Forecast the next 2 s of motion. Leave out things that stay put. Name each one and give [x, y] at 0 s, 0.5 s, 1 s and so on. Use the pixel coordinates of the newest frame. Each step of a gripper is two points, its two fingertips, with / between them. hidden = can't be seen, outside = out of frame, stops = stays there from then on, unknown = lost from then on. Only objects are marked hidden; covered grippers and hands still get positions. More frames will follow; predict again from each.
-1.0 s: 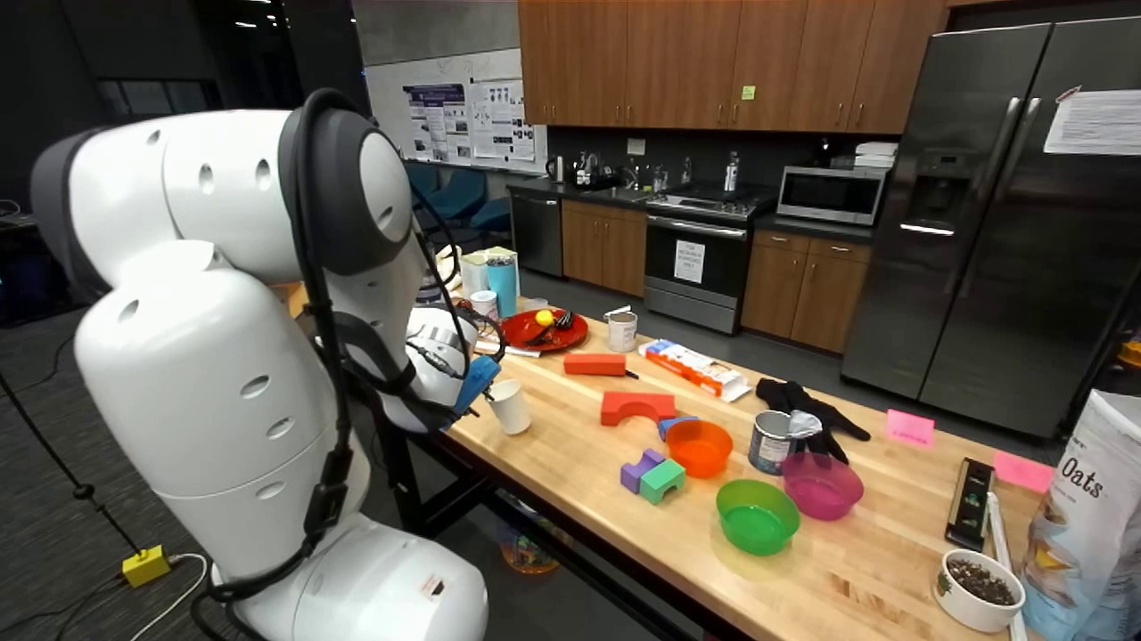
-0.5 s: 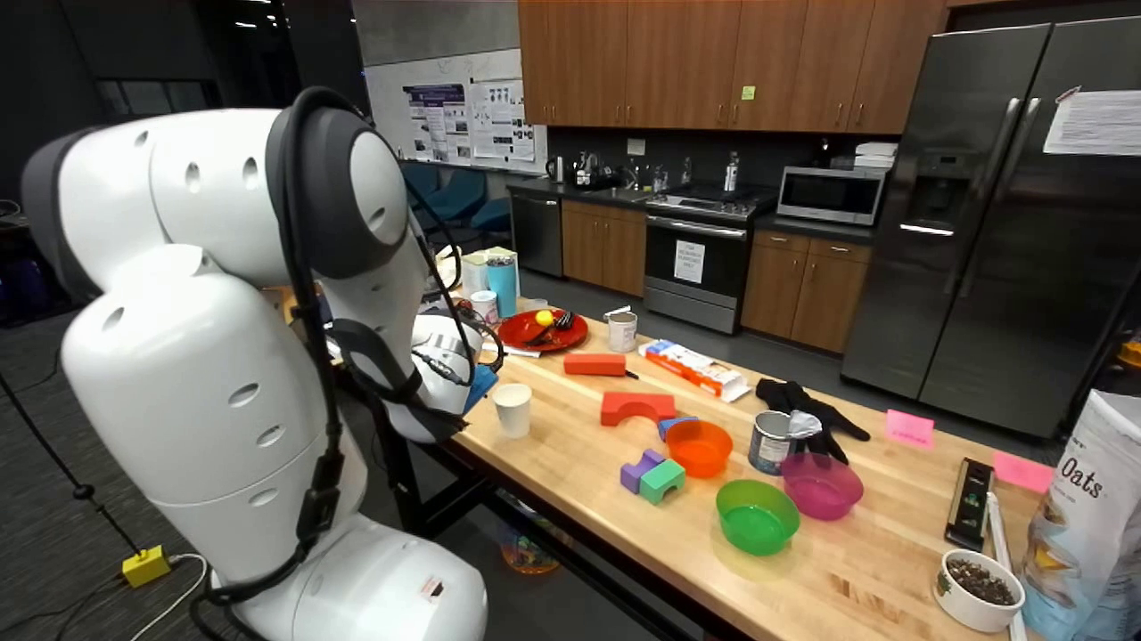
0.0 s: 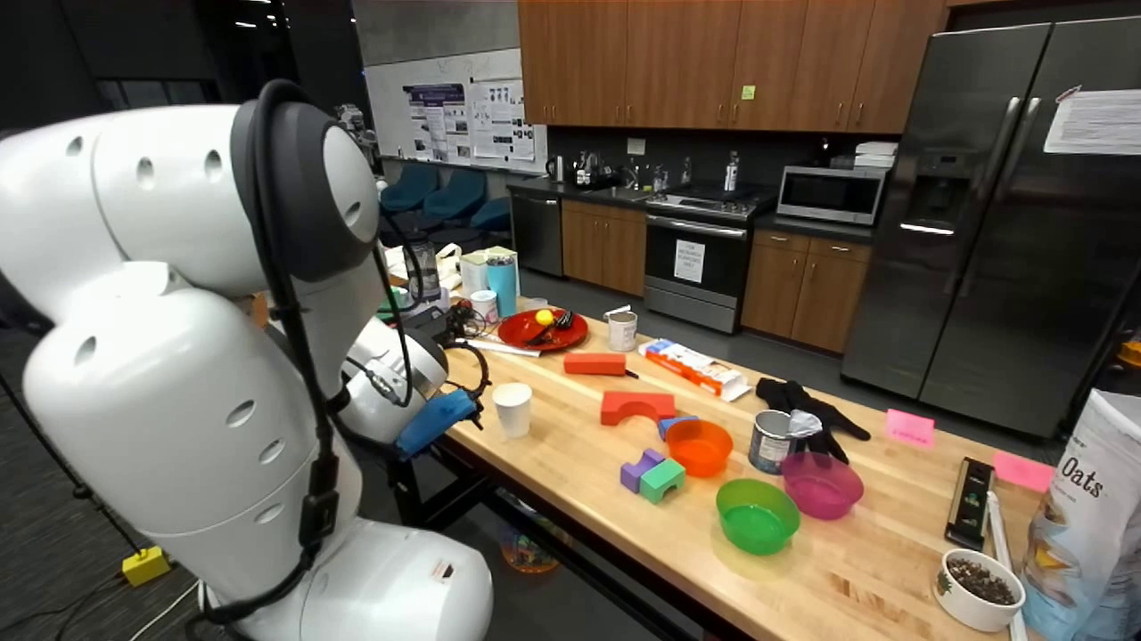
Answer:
gripper: [481, 427]/[444, 454] [469, 427]/[431, 453] [441, 436]/[402, 463] [423, 434]/[385, 462] [428, 422]/[392, 451]

